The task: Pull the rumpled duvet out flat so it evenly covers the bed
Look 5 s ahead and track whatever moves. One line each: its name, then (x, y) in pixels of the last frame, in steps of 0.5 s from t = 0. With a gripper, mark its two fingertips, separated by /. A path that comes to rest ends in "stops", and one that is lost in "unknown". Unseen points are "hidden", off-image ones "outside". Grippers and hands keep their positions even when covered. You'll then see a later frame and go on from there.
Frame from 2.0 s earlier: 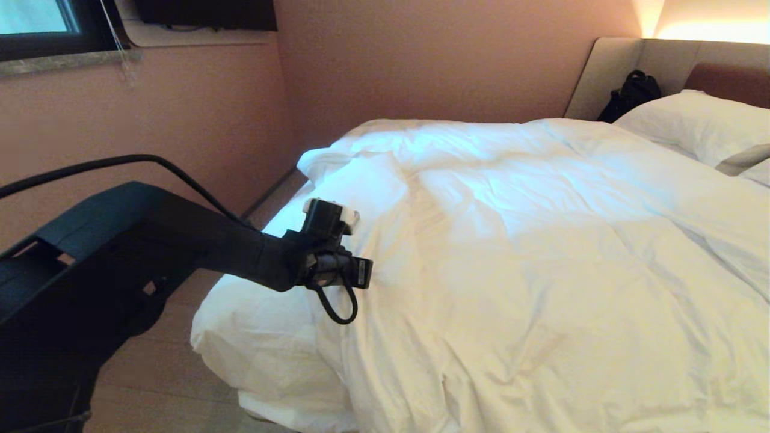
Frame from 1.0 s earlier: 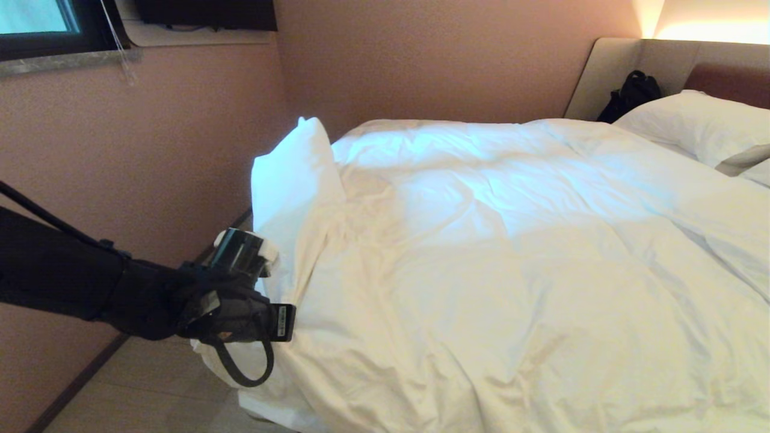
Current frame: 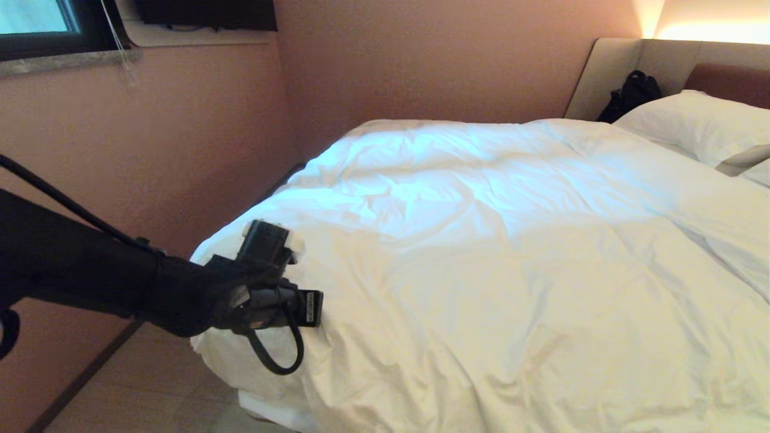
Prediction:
robot's left gripper: (305, 307)/(306, 307) (290, 286)/(292, 286) (277, 280)/(278, 280) (270, 288)/(297, 283) (263, 254)/(310, 247) (192, 240)/(248, 255) (165, 263)/(194, 278) (198, 293)/(199, 293) (218, 309)/(219, 309) (240, 315)/(241, 315) (250, 316)/(251, 316)

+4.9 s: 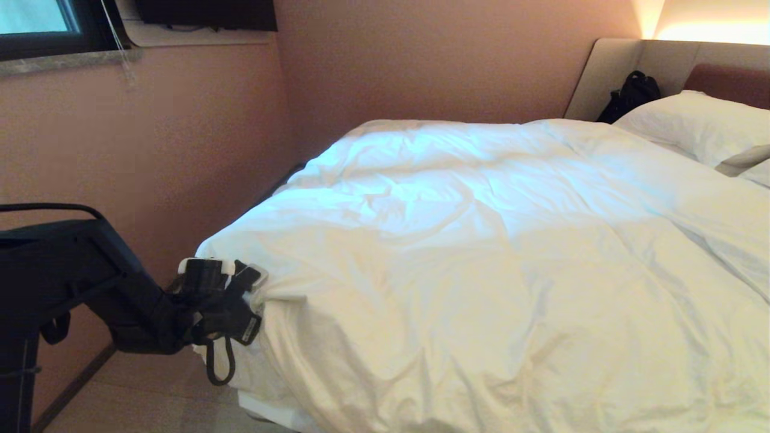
robot's left gripper: (249, 314)/(250, 315) (246, 315)/(260, 323) (250, 286)/(282, 297) (261, 270)/(298, 279) (277, 250)/(315, 256) (273, 235)/(308, 230) (249, 216)/(284, 210) (248, 218)/(283, 211) (258, 229)/(283, 224) (269, 226)/(270, 226) (256, 205)/(257, 205)

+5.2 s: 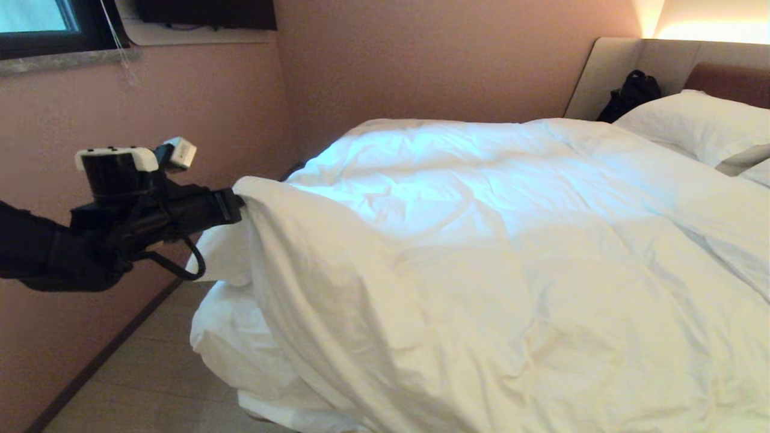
robot's left gripper: (243, 193)/(244, 193) (225, 199)/(226, 199) (215, 202)/(217, 202) (226, 215)/(227, 215) (230, 220)/(232, 220) (257, 228)/(259, 228) (270, 250)/(271, 250) (249, 236)/(277, 235) (213, 200)/(261, 203) (198, 198)/(255, 209) (172, 201)/(239, 218)

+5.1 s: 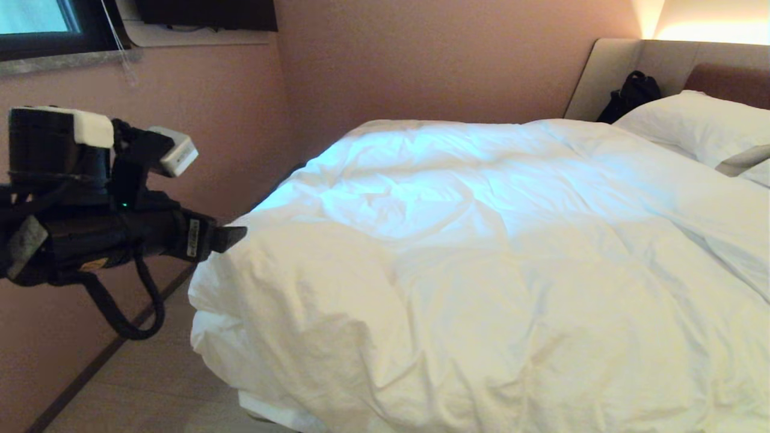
robot's left gripper: (172, 207)/(238, 226) (166, 240)/(231, 264) (163, 268)/(203, 287) (201, 302)/(203, 302) (214, 311)/(215, 311) (228, 306)/(229, 306) (239, 306)/(240, 307) (249, 298)/(250, 299) (248, 293)/(258, 295) (242, 281)/(272, 285) (241, 278)/(279, 281)

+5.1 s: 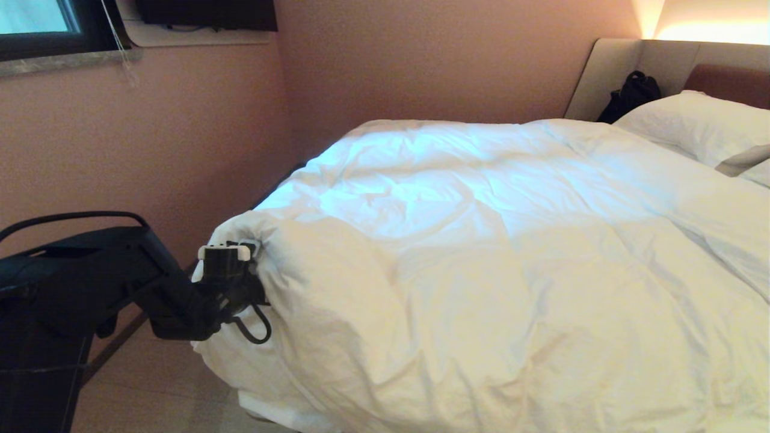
white duvet: (507, 278) (507, 278) (507, 278) (507, 278) (507, 277) (504, 277) (497, 277) (484, 278) (468, 280) (459, 282) (456, 285)
robot's left gripper: (241, 280)/(280, 283) (242, 285)/(279, 288) (258, 288)/(263, 288) (259, 285)/(260, 285) (247, 260)/(248, 260) (222, 242)/(224, 242) (188, 221)/(190, 221) (155, 202)/(157, 202) (109, 191)/(111, 191) (77, 200)/(79, 201) (65, 229)/(67, 230)

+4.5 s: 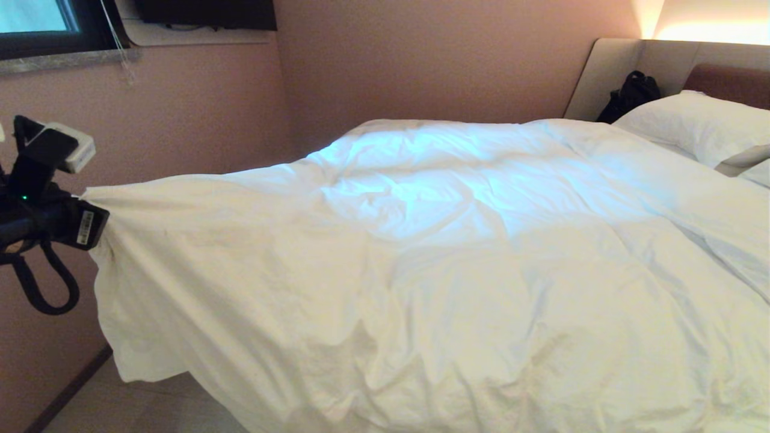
white duvet: (458, 283) (456, 285) (448, 286) (444, 288) (448, 289) (460, 290) (471, 291) (479, 292) stops
robot's left gripper: (76, 202)/(78, 203) (65, 229)/(67, 230) (28, 230)/(30, 231) (25, 240)/(27, 240) (31, 250)/(33, 251) (11, 241)/(53, 260) outside/(63, 260) outside/(71, 230) outside/(65, 177) outside/(70, 128) (43, 161)/(95, 124)

